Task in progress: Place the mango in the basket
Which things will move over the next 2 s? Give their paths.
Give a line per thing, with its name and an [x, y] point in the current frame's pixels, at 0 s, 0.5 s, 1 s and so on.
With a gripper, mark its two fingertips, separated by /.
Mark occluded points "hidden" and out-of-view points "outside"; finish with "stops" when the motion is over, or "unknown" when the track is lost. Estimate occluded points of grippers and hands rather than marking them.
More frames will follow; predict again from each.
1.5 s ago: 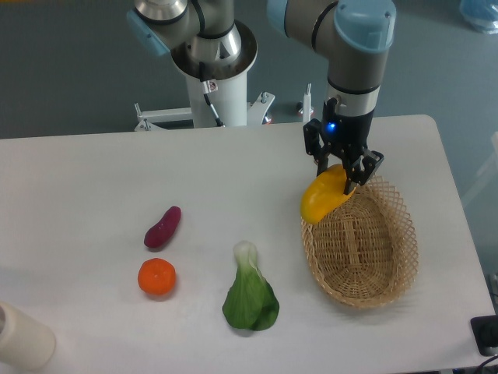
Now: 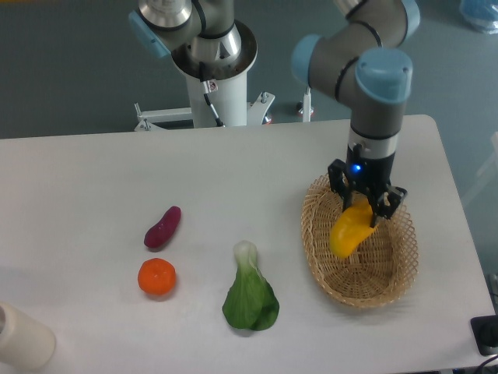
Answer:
yellow mango: [352, 228] [355, 242] [346, 245] stops
gripper: [373, 222]/[348, 210] [377, 242]/[353, 230] [365, 242]/[342, 228] [381, 241]/[343, 221] [399, 240]/[358, 220]

